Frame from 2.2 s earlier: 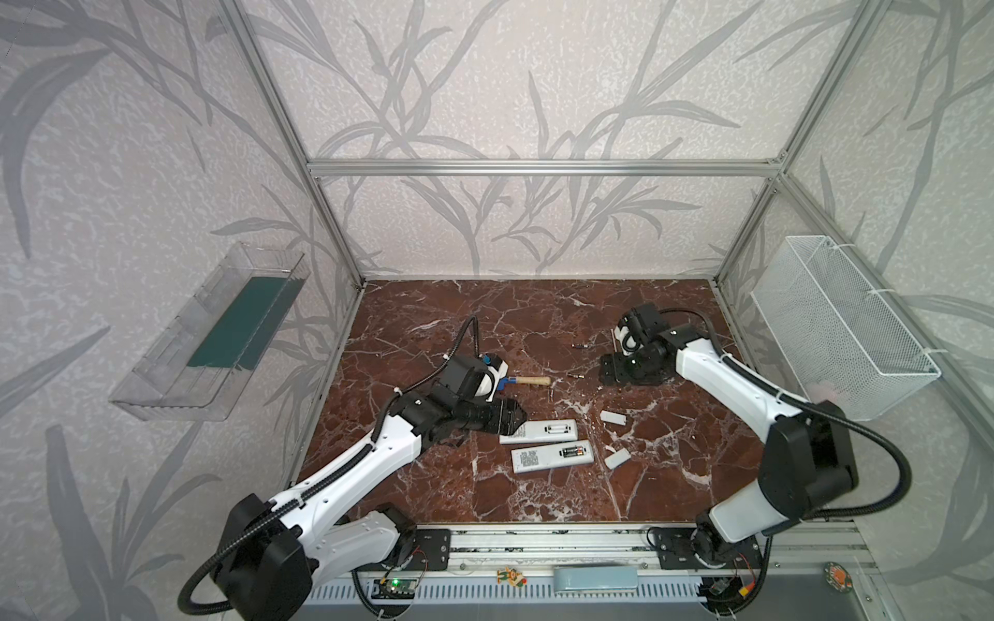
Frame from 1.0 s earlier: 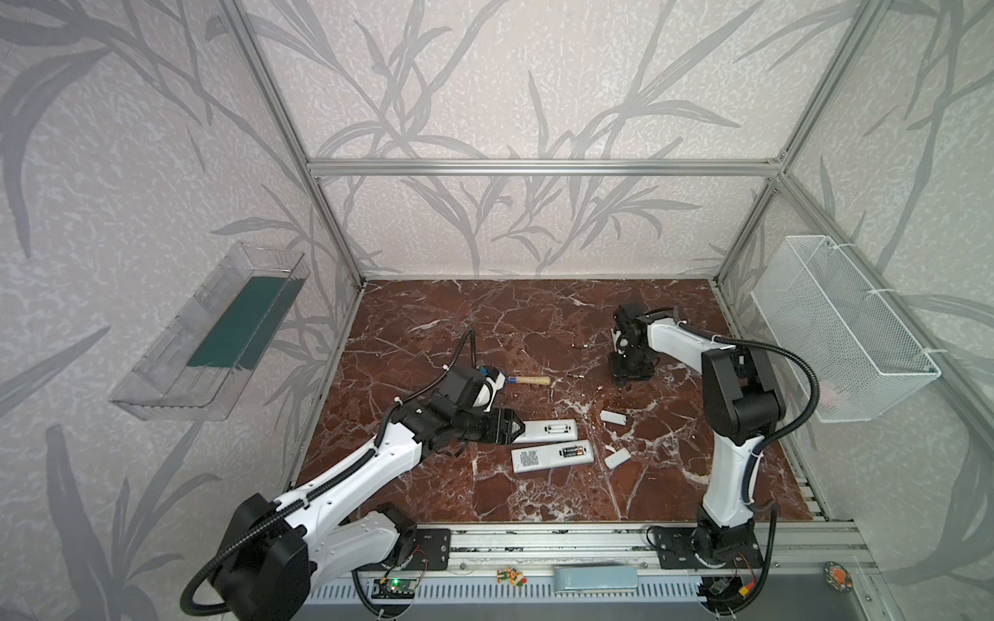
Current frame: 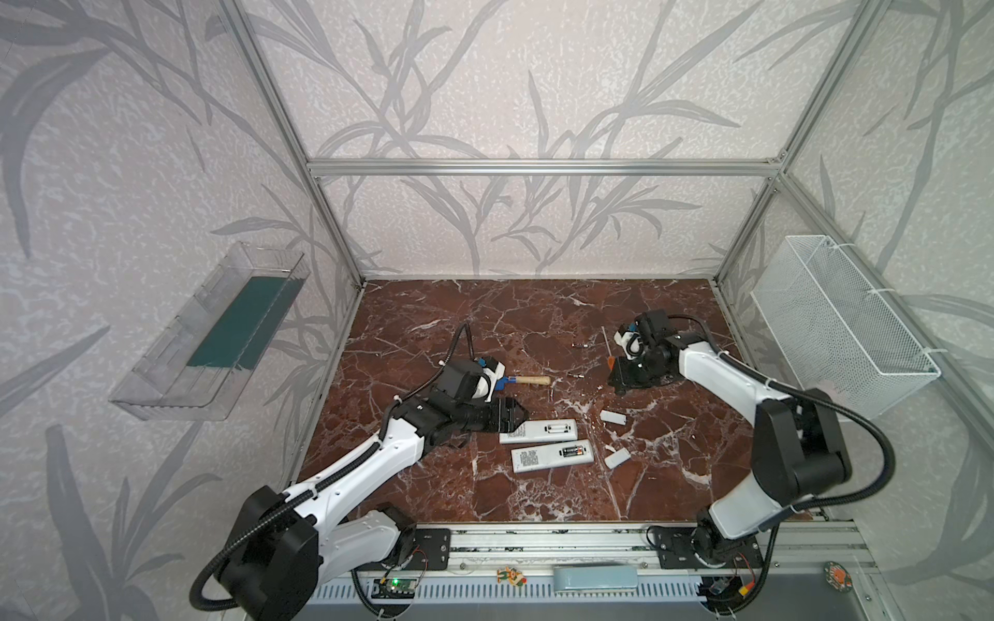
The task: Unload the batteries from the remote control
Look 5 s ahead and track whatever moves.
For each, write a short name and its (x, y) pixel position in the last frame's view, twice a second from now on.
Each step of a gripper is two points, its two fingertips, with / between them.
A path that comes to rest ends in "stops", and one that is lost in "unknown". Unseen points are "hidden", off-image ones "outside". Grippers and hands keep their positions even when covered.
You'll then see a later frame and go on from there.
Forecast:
orange-handled screwdriver: (609, 356) (578, 367) (557, 387) (552, 396) (556, 371) (558, 352) (563, 347) (575, 347) (587, 356) (598, 395) (603, 424)
robot's left gripper: (504, 415)/(528, 415) (529, 379)/(544, 375) (537, 369)/(548, 363) (546, 363)/(547, 363) (535, 337)/(535, 336) (535, 326)/(535, 325) (535, 323)/(535, 322) (534, 324)/(534, 323) (488, 361)/(501, 346) (486, 383)/(508, 384) (504, 411)/(520, 430)
robot's right gripper: (608, 383)/(619, 383) (582, 394)/(588, 393) (558, 421)/(564, 416) (559, 423)/(568, 416) (584, 375)/(599, 379) (565, 363)/(573, 369) (562, 350)/(567, 354) (566, 350)/(569, 352) (604, 352)/(609, 353) (608, 409)/(613, 399) (617, 433)/(617, 419)

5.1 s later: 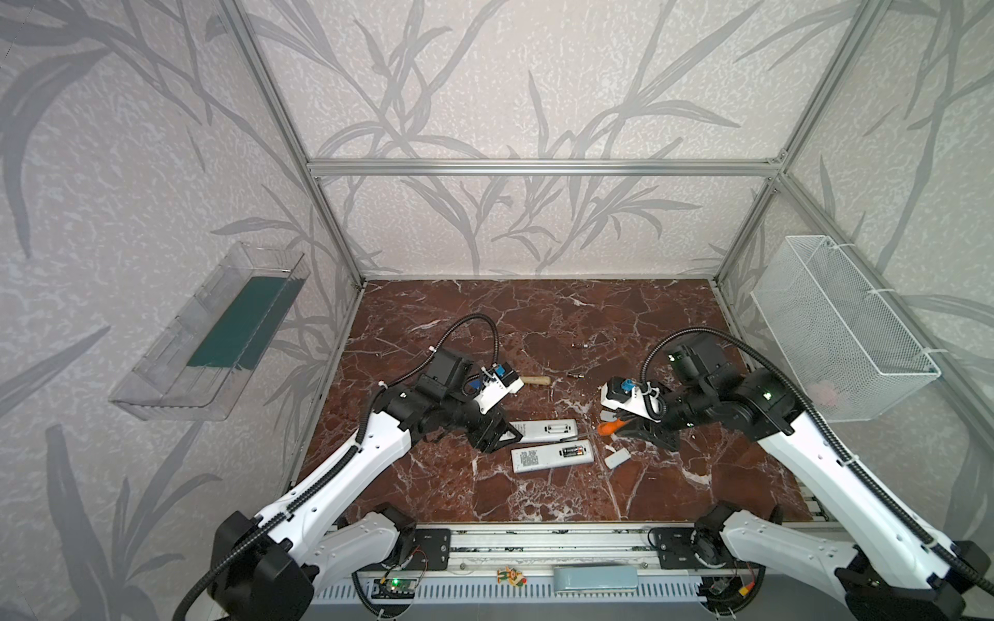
orange-handled screwdriver: (604, 430) (610, 425) (615, 420) (617, 410) (619, 406) (630, 398) (635, 400) (627, 411) (629, 419) (625, 430) (625, 432)
robot's left gripper: (507, 417)/(521, 438) (522, 447)/(530, 475) (527, 436)/(536, 475) (536, 441)/(542, 471) (538, 450)/(542, 475) (539, 452)/(543, 470) (556, 441)/(561, 464) (547, 446)/(551, 469) stops
robot's right gripper: (617, 434)/(618, 419) (623, 428)/(624, 415) (623, 429)/(627, 416) (628, 415)/(633, 403) (630, 411)/(636, 400) (636, 408)/(643, 398) (645, 406)/(653, 397) (638, 414)/(644, 405) (641, 422)/(647, 413) (636, 432)/(641, 422) (638, 433)/(642, 424)

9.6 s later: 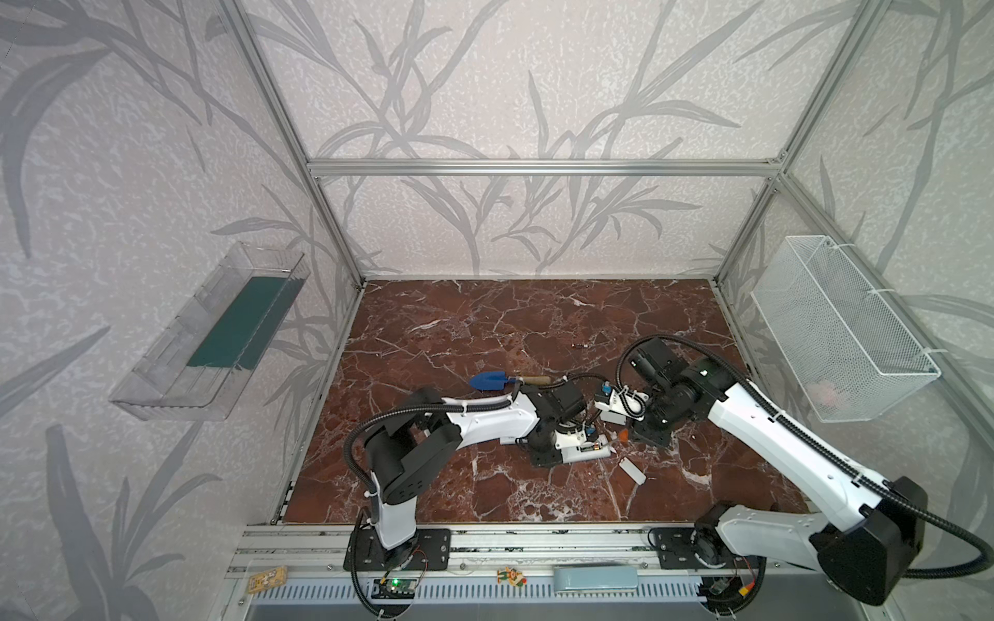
orange-handled screwdriver: (621, 436) (620, 435) (615, 433) (619, 430) (624, 422) (624, 422) (624, 422) (624, 421) (621, 424) (620, 422) (626, 415)
white remote control: (570, 450) (570, 450) (570, 450) (572, 451) (579, 477) (579, 474) (582, 471) (568, 464) (554, 455) stops
robot's left gripper: (547, 448)/(550, 467) (547, 448)/(550, 467) (547, 448)/(550, 467) (547, 448)/(551, 468) (553, 478)/(559, 492) (557, 484)/(567, 488) (561, 482)/(571, 483) (544, 473)/(554, 483) (529, 453)/(535, 470) stops
robot's right gripper: (631, 440)/(634, 428) (626, 434)/(630, 424) (622, 432)/(626, 423) (625, 430)/(630, 421) (632, 420)/(637, 411) (632, 420)/(637, 411) (632, 420)/(637, 411) (632, 419)/(637, 410) (629, 422)/(635, 413) (628, 419)/(635, 413) (635, 409)/(645, 406)

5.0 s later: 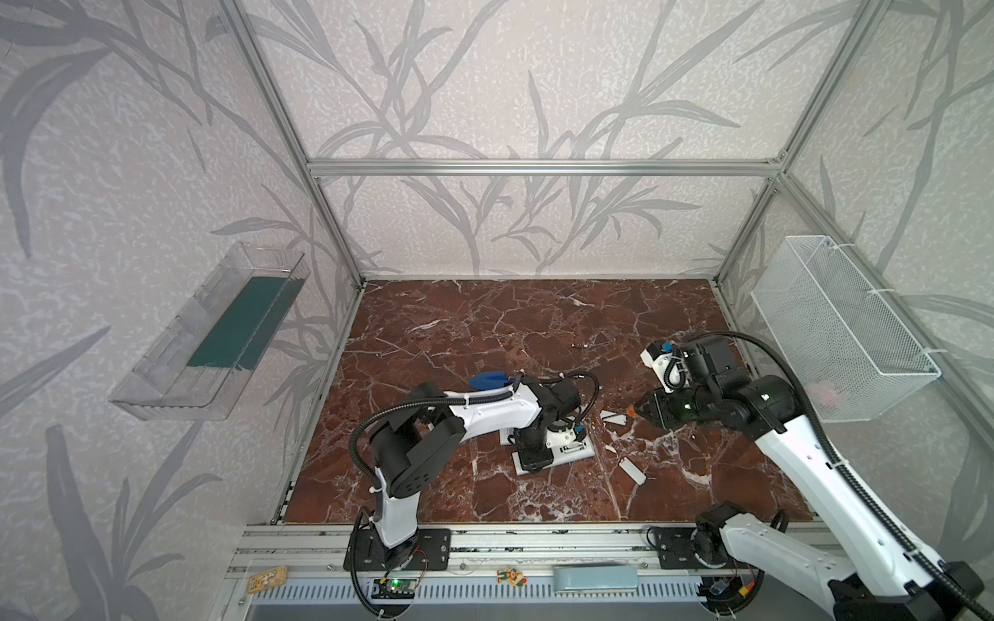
orange-handled screwdriver: (626, 415) (618, 430) (612, 439) (610, 442) (611, 444) (612, 446) (613, 445) stops
robot's left gripper: (529, 451)/(534, 470) (529, 451)/(534, 470) (529, 451)/(534, 470) (529, 452)/(534, 470) (535, 459)/(541, 476) (541, 464)/(548, 479) (548, 459)/(554, 475) stops
robot's right gripper: (635, 409)/(645, 406) (625, 437)/(635, 437) (618, 436)/(627, 437) (616, 437)/(625, 438) (619, 440)/(628, 441) (622, 442)/(631, 443) (621, 442)/(630, 443) (622, 438)/(631, 438) stops

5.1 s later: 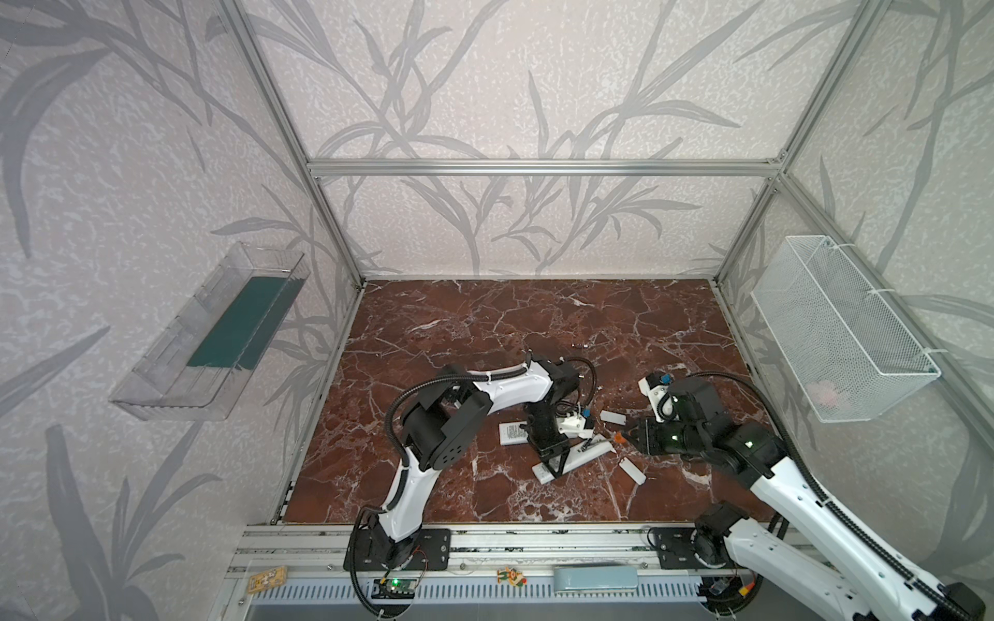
orange-handled screwdriver: (617, 438) (615, 430) (617, 417) (627, 413) (633, 407) (632, 399) (615, 369) (593, 354) (574, 363) (574, 369) (562, 385)
robot's left gripper: (550, 467)/(558, 479) (550, 467)/(558, 479) (549, 467)/(557, 479) (537, 455)/(543, 472) (519, 434)/(529, 473) (521, 416)/(538, 454) (505, 369)/(537, 372) (538, 349)/(548, 333) (556, 335)/(558, 328) (555, 326)/(555, 326) (558, 335)/(559, 334)
robot's right gripper: (623, 431)/(633, 431) (623, 429)/(632, 428) (621, 415)/(630, 414) (639, 408)/(649, 408) (642, 405)/(652, 405) (642, 397)/(651, 397) (627, 369)/(635, 368) (604, 356)/(610, 353) (586, 362)/(592, 357) (588, 373)/(611, 358) (598, 385)/(610, 382)

